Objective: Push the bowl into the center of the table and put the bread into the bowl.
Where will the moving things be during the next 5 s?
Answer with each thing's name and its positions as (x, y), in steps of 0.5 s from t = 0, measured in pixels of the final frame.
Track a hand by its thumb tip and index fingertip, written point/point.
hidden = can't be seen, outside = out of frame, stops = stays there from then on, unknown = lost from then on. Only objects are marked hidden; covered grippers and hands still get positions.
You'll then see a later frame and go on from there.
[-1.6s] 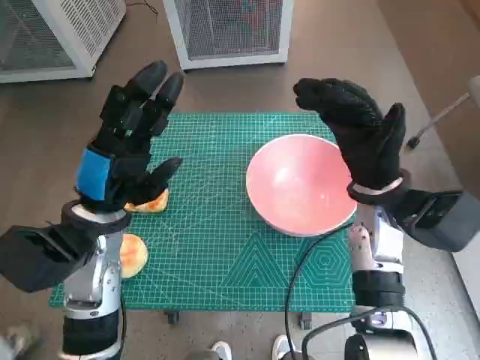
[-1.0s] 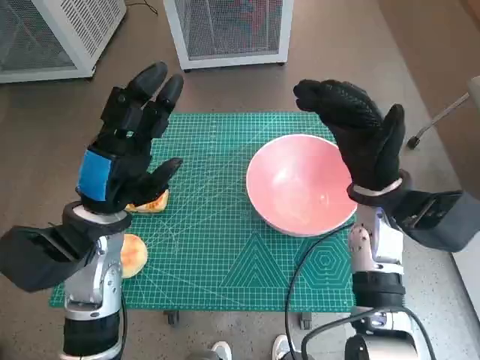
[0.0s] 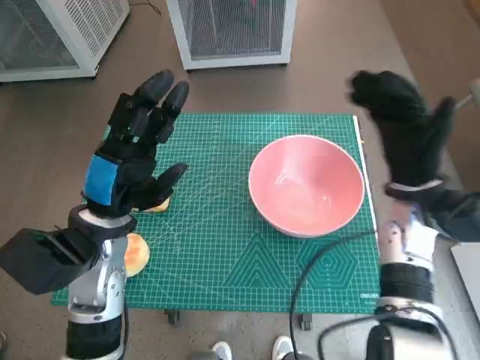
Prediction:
pink bowl: (303, 185) (303, 185) (303, 185) (303, 185) (294, 188) (274, 193) (254, 193) (240, 193) stops
hand on the left: (185, 166)/(185, 84) (184, 166)/(183, 85) (183, 166)/(181, 85) (179, 169)/(178, 88) (174, 174)/(172, 93) (166, 183)/(163, 100) (156, 188)/(151, 105) (147, 190)/(141, 106) (141, 191)/(133, 107) (125, 184)/(115, 100) (125, 189)/(100, 87)
hand on the right: (450, 99)/(356, 78) (454, 111)/(383, 95) (458, 124)/(409, 113) (422, 136)/(381, 131) (389, 142)/(353, 138) (365, 138)/(329, 134) (349, 127)/(312, 122) (335, 123)/(299, 119) (339, 114)/(299, 109) (366, 83)/(312, 69) (391, 96)/(294, 78)

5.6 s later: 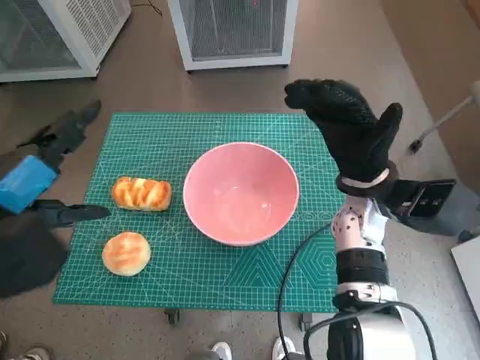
oblong bread loaf: (139, 195) (139, 195) (139, 195) (139, 195) (139, 195) (138, 194) (138, 193) (138, 185) (144, 160) (170, 140) (208, 150)
hand on the left: (107, 212)/(98, 103) (113, 204)/(120, 124) (125, 206)/(130, 138) (134, 209)/(144, 151) (136, 216)/(146, 163) (134, 213)/(144, 168) (133, 207)/(142, 169) (133, 201)/(142, 162) (136, 179)/(148, 137) (157, 161)/(176, 114) (191, 167)/(215, 122)
hand on the right: (397, 105)/(289, 88) (397, 104)/(290, 89) (402, 105)/(293, 89) (413, 109)/(301, 90) (426, 114)/(308, 92) (434, 115)/(312, 90) (441, 117)/(316, 91) (450, 117)/(322, 90) (458, 116)/(329, 88) stops

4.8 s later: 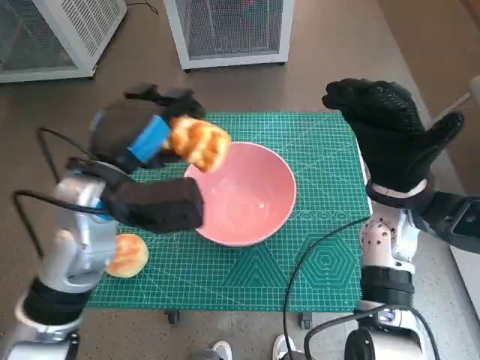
oblong bread loaf: (195, 140) (228, 165) (239, 182) (241, 193) (234, 203) (243, 199) (246, 193) stops
hand on the left: (179, 160)/(201, 112) (209, 177)/(237, 137) (211, 186)/(239, 131) (191, 197)/(225, 125) (141, 232)/(163, 131) (97, 276)/(114, 169) (107, 290)/(126, 192) (121, 285)/(135, 200) (128, 280)/(139, 210) (130, 275)/(138, 223) (130, 272)/(137, 227)
hand on the right: (458, 115)/(330, 88) (462, 116)/(331, 90) (463, 117)/(333, 90) (462, 118)/(333, 91) (461, 120)/(331, 93) (460, 121)/(331, 95) (462, 120)/(333, 95) (468, 119)/(338, 94) (472, 119)/(341, 94) (476, 120)/(344, 92) (475, 123)/(344, 95)

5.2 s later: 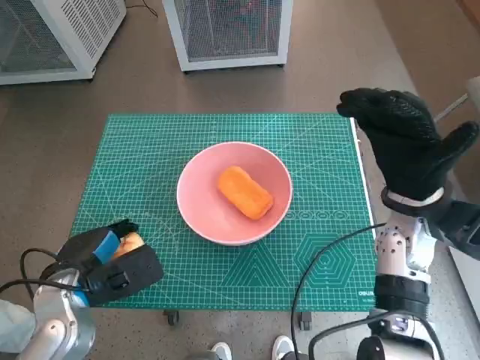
round bread bun: (124, 252) (119, 250) (111, 213) (148, 192) (192, 174) (232, 159) (229, 178) (226, 197) (224, 213) stops
hand on the left: (129, 271)/(137, 227) (123, 269)/(133, 231) (115, 237)/(125, 190) (147, 215)/(164, 169) (185, 195)/(210, 152) (221, 176)/(253, 136) (223, 183)/(255, 133) (225, 191)/(257, 130) (220, 190)/(240, 113) (192, 169)/(170, 70) (163, 157)/(128, 52)
hand on the right: (474, 124)/(343, 97) (472, 125)/(343, 98) (470, 125)/(342, 98) (471, 127)/(342, 99) (472, 128)/(343, 100) (473, 130)/(344, 101) (470, 127)/(343, 99) (468, 124)/(341, 97) (465, 121)/(340, 95) (459, 110)/(334, 84) (452, 95)/(326, 67)

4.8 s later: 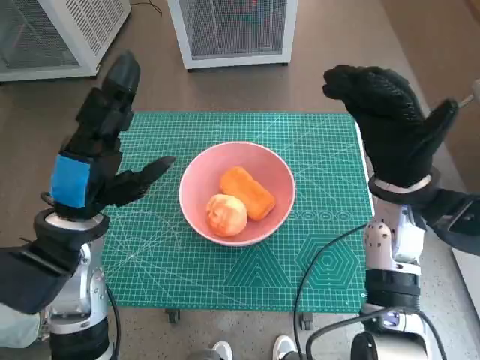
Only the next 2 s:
hand on the left: (173, 159)/(131, 56) (151, 154)/(125, 49) (153, 152)/(132, 48) (155, 150)/(138, 48) (157, 148)/(145, 47)
hand on the right: (453, 101)/(328, 75) (451, 88)/(325, 58) (446, 83)/(321, 56) (440, 79)/(318, 54) (435, 75)/(314, 51)

